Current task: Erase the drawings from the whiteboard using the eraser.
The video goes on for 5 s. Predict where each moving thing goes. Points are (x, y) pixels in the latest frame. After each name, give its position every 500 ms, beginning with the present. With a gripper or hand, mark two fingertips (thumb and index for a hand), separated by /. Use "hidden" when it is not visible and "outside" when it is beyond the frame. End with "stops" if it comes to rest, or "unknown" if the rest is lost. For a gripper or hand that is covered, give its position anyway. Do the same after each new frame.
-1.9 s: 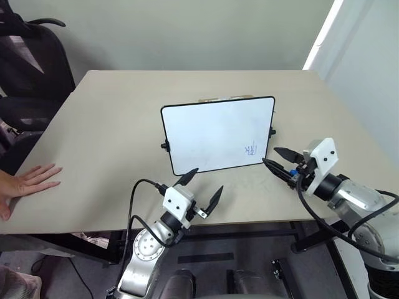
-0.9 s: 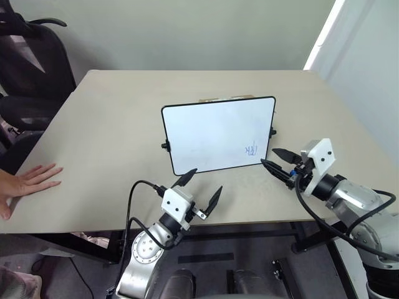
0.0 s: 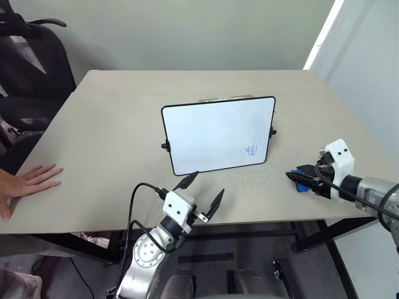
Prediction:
blue bone-shaped eraser: (300, 181) (300, 181) (299, 180) (298, 180) (300, 180) (300, 181) (300, 181) (301, 181) (291, 170) (271, 161) (251, 151)
right gripper: (286, 173)/(296, 168) (294, 178)/(303, 176) (294, 178)/(303, 177) (295, 178)/(303, 177) (295, 176)/(303, 176) (293, 177)/(302, 176) (292, 179)/(302, 178) (296, 181)/(304, 179) (287, 171)/(294, 169) (267, 162)/(274, 159) (247, 153)/(254, 150)
human hand: (7, 219)/(61, 183) (7, 219)/(61, 183) (6, 219)/(60, 183) (5, 220)/(59, 184) (6, 220)/(60, 183) (7, 219)/(61, 183) (7, 219)/(61, 183) (7, 219)/(61, 183) (4, 222)/(58, 185) (2, 222)/(56, 185) (0, 223)/(54, 186)

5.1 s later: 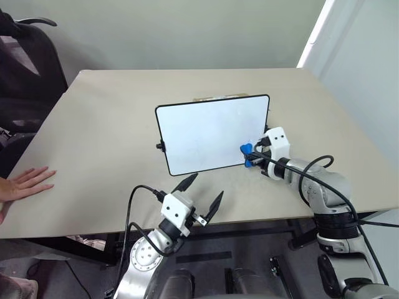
blue bone-shaped eraser: (249, 155) (252, 156) (258, 144) (257, 146) (256, 152) (256, 155) (256, 157) (256, 159) (254, 147) (248, 135) (245, 155)
right gripper: (245, 156)/(252, 154) (249, 157)/(256, 155) (255, 146)/(261, 143) (253, 147)/(260, 145) (252, 153)/(259, 151) (252, 156)/(259, 153) (252, 158)/(259, 155) (252, 160)/(259, 158) (250, 148)/(257, 146) (244, 136)/(251, 133) (241, 156)/(248, 154)
human hand: (0, 223)/(54, 186) (1, 222)/(55, 185) (0, 224)/(51, 186) (0, 225)/(50, 187) stops

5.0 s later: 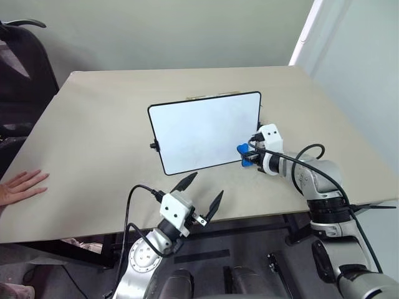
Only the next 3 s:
blue bone-shaped eraser: (245, 155) (245, 160) (250, 148) (271, 162) (294, 176) stops
right gripper: (241, 156)/(248, 154) (241, 161)/(248, 159) (246, 149)/(253, 147) (268, 163)/(275, 161) (290, 177)/(297, 175) (282, 176)/(298, 173) (275, 167)/(292, 156)

